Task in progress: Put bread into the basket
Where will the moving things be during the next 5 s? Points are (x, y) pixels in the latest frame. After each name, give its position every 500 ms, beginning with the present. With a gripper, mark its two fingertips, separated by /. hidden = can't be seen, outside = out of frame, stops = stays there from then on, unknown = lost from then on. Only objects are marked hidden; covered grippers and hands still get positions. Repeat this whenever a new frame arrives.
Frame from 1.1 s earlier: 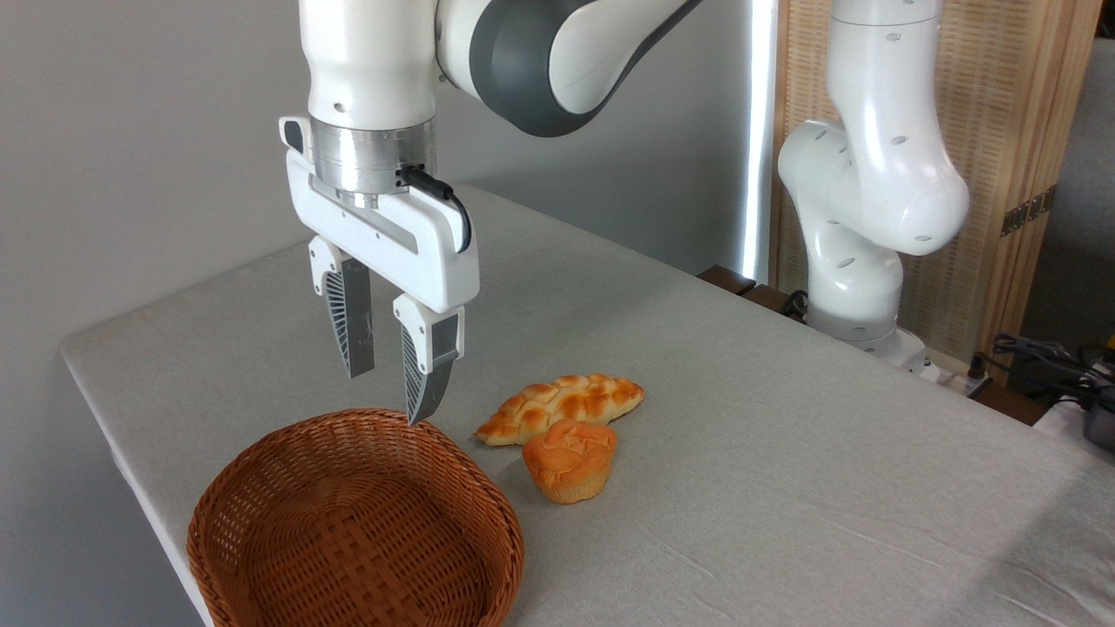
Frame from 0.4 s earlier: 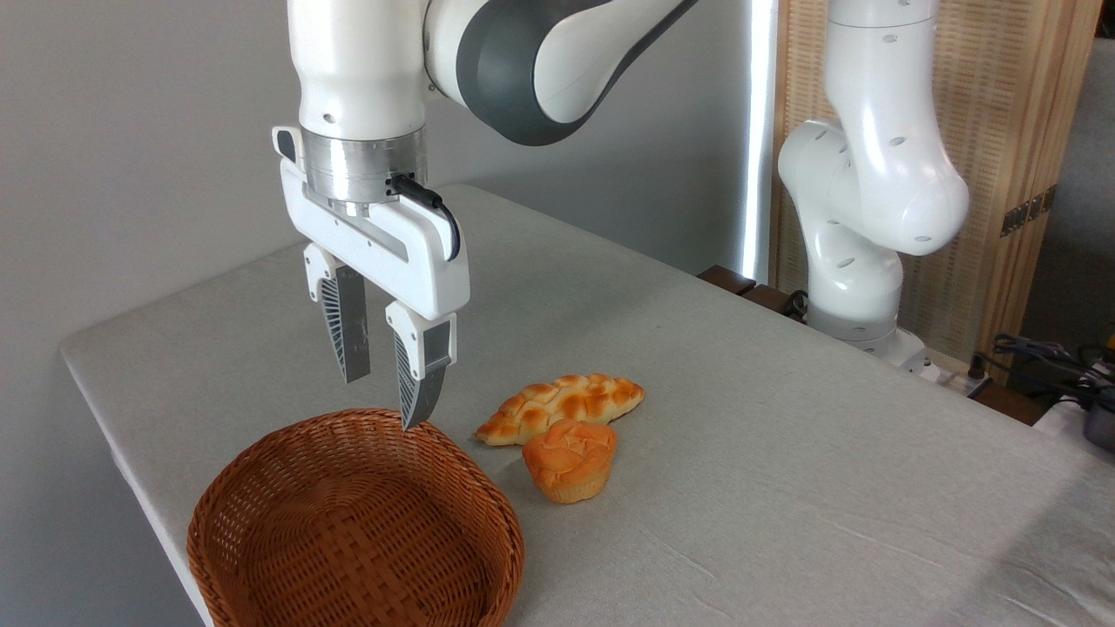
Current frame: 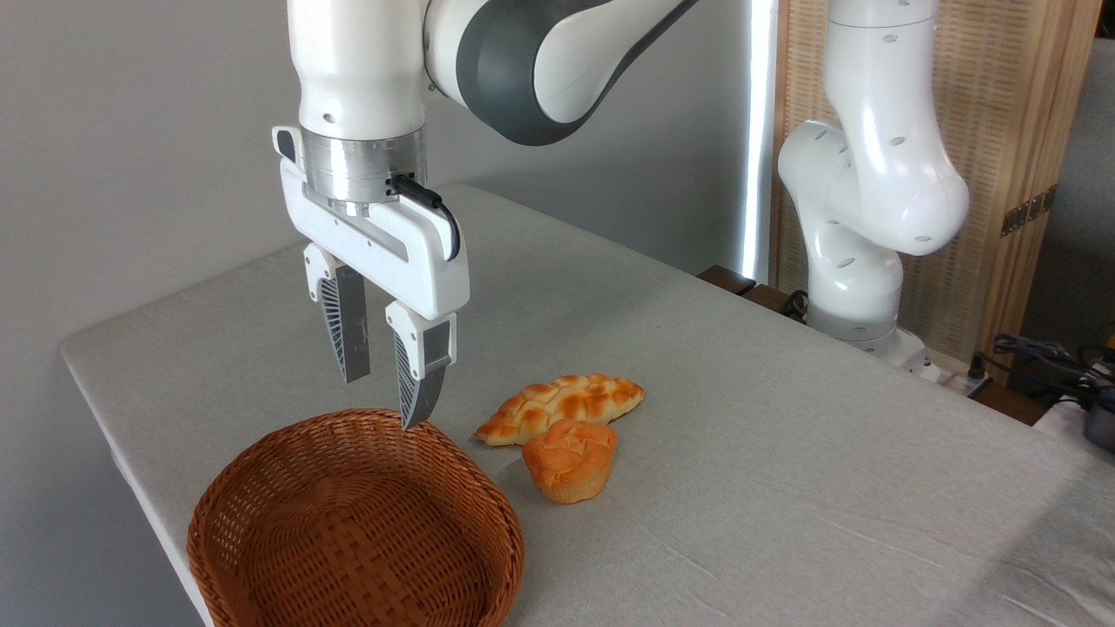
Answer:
round orange muffin: (570, 462) (570, 462) (570, 462) (570, 462) (570, 462) (571, 463) (573, 467) (569, 449) (544, 425) (436, 395) (349, 452)
robot gripper: (355, 380)/(413, 428) (355, 380)/(413, 428) (364, 381)/(423, 428) (448, 388)/(508, 435) (538, 418)/(594, 463) (552, 444)/(608, 488) (551, 451)/(606, 502) (549, 435)/(597, 477) (525, 411)/(566, 449) (417, 382)/(454, 424) (336, 429)/(365, 477)

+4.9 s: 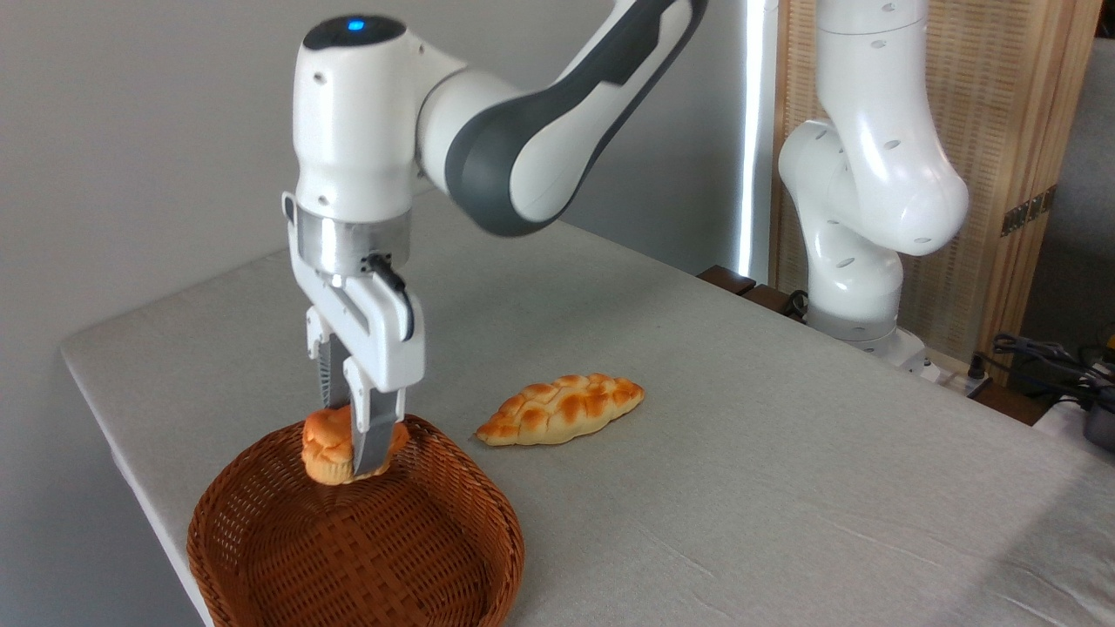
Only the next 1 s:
round orange muffin: (352, 444) (336, 483) (331, 493)
robot gripper: (338, 427)/(366, 474) (328, 437)/(361, 491) (330, 383)/(373, 440)

